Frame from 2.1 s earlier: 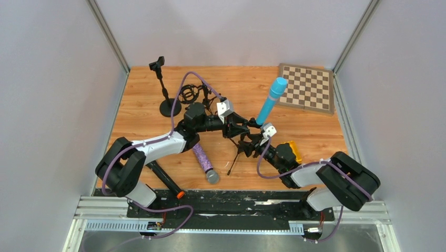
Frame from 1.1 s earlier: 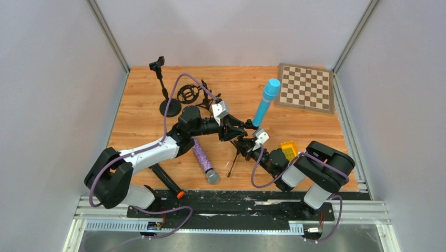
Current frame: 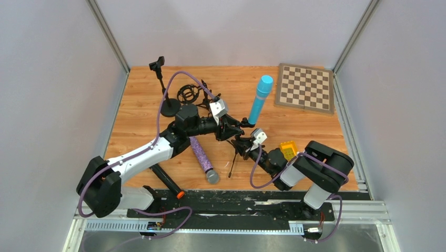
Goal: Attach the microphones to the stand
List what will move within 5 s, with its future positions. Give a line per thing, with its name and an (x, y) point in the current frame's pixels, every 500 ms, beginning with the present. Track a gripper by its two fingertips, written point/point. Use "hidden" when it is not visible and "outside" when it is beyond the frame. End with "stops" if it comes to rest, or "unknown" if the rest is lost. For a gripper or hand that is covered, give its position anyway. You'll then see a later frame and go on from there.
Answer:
blue microphone: (261, 100) (265, 103) (271, 106) (271, 105) (272, 104) (271, 105) (270, 106) stops
robot's left gripper: (240, 123)/(243, 130) (238, 123)/(241, 131) (238, 125)/(241, 133) (239, 106)/(245, 126) (253, 115)/(253, 115) (252, 125)/(252, 125) (251, 126)/(251, 126) (248, 127)/(248, 127) stops
robot's right gripper: (233, 139)/(235, 138) (233, 140)/(234, 139) (234, 142)/(235, 141) (238, 140)/(239, 139) (238, 141)/(240, 139) (238, 141)/(240, 140) (238, 141)/(239, 140) (237, 142)/(239, 141) (237, 144)/(242, 141) (243, 139)/(255, 134) (248, 143)/(261, 138)

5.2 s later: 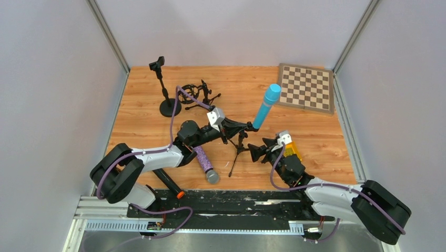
blue microphone: (267, 107) (268, 103) (266, 102) (262, 104) (260, 104) (259, 102) (256, 101) (253, 100) (249, 100) (243, 101) (236, 102)
black tripod stand with clip: (241, 148) (241, 146) (241, 145) (238, 146) (237, 146) (236, 146) (234, 145) (232, 145) (230, 145) stops
robot's left gripper: (245, 126)/(245, 126) (245, 124)/(245, 124) (242, 123)/(242, 123) (237, 120)/(237, 120) (214, 115)/(228, 125) (189, 112)/(208, 120) (188, 117)/(207, 125) (191, 121)/(209, 128) (198, 126)/(214, 133) stops
robot's right gripper: (249, 144)/(262, 139) (252, 141)/(263, 136) (252, 136)/(261, 132) (244, 137)/(252, 129) (235, 132)/(242, 125) (229, 123)/(234, 120) (228, 122)/(229, 122) (225, 121)/(226, 120) (225, 121)/(226, 121) (224, 123)/(225, 122) (213, 126)/(214, 126)

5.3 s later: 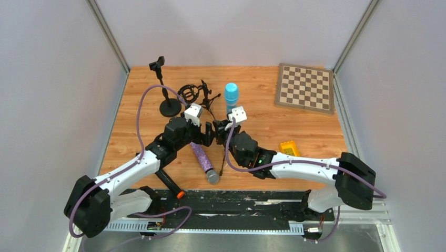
blue microphone: (231, 102) (253, 103) (255, 108) (254, 107) (258, 105) (270, 95) (284, 82) (298, 71) (302, 70) stops
black tripod stand with clip: (227, 145) (231, 146) (232, 151) (234, 151) (235, 148) (246, 139) (258, 128) (270, 116) stops
robot's left gripper: (200, 126)/(216, 133) (200, 122)/(216, 132) (212, 133)/(222, 148) (225, 138)/(231, 154) (236, 138)/(237, 141) (249, 128)/(251, 132) (265, 112)/(267, 115) (276, 104)/(278, 107) (277, 100)/(281, 106) (266, 106)/(276, 120) (251, 106)/(262, 121)
robot's right gripper: (214, 126)/(215, 126) (218, 126)/(228, 123) (212, 143)/(229, 130) (213, 150)/(228, 135) (223, 149)/(237, 133) (230, 146)/(245, 131) (234, 144)/(250, 130) (237, 142)/(253, 128) (238, 142)/(255, 128) (238, 141)/(256, 127) (233, 142)/(252, 128)

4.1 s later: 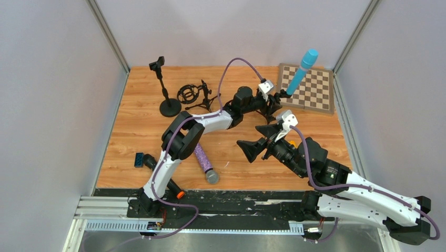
black tripod stand with ring mount: (199, 100) (199, 100) (199, 100) (199, 100) (199, 100) (199, 100) (199, 100) (200, 100) (200, 100) (207, 103) (212, 106)
robot's left gripper: (276, 99)/(283, 107) (264, 107)/(274, 120) (248, 109)/(259, 124) (223, 126)/(238, 137) (184, 129)/(203, 132) (155, 126)/(175, 124) (148, 129)/(169, 128) stops
robot's right gripper: (238, 142)/(255, 128) (237, 141)/(256, 127) (232, 141)/(251, 127) (230, 126)/(245, 118) (218, 122)/(232, 116) (203, 116)/(215, 116) (188, 109)/(198, 116) (180, 99)/(189, 108) (182, 98)/(186, 103) (190, 104)/(193, 108) (202, 112)/(204, 113)

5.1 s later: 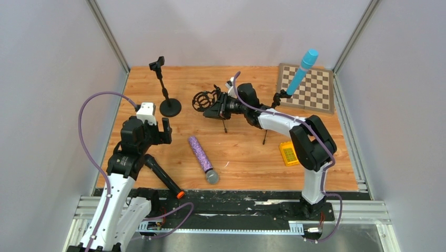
purple glitter microphone: (204, 160) (204, 160) (204, 160) (204, 160) (210, 155) (220, 147) (230, 138) (235, 141) (235, 147) (235, 154) (234, 154)
robot's left gripper: (150, 127)/(170, 128) (151, 127)/(171, 129) (154, 126)/(174, 130) (146, 125)/(168, 128) (144, 124)/(166, 128) (147, 123)/(169, 127) (165, 125)/(183, 136) (194, 132)/(203, 153) (213, 131)/(216, 152) (224, 135)/(224, 152) (231, 143)/(230, 157)
robot's right gripper: (204, 114)/(205, 114) (209, 117)/(216, 119) (207, 138)/(221, 133) (198, 162)/(212, 151) (202, 166)/(210, 159) (207, 163)/(213, 158) (220, 144)/(226, 139) (232, 148)/(237, 144) (231, 157)/(235, 153) stops

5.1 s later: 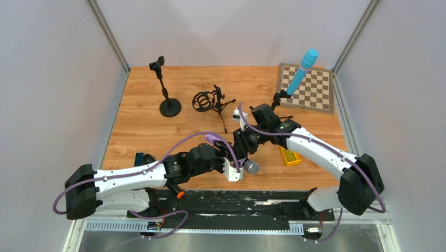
purple glitter microphone: (233, 154) (233, 154) (232, 155) (230, 161) (225, 149) (220, 136) (218, 134) (216, 133) (216, 134) (219, 134) (224, 132)
robot's left gripper: (231, 143)/(231, 157) (229, 142)/(228, 158) (227, 146)/(227, 155) (225, 153)/(225, 162) (223, 150)/(226, 159) (218, 137)/(222, 143) (221, 137)/(223, 143) (221, 136)/(223, 143) (221, 137)/(223, 144) (212, 129)/(219, 142) (195, 117)/(210, 124)
robot's right gripper: (230, 159)/(234, 156) (230, 160)/(234, 157) (230, 160)/(233, 157) (232, 142)/(244, 136) (244, 125)/(259, 118) (239, 131)/(249, 121) (219, 137)/(221, 127) (211, 132)/(212, 127) (208, 136)/(208, 129) (208, 136)/(208, 131) (220, 126)/(223, 122)

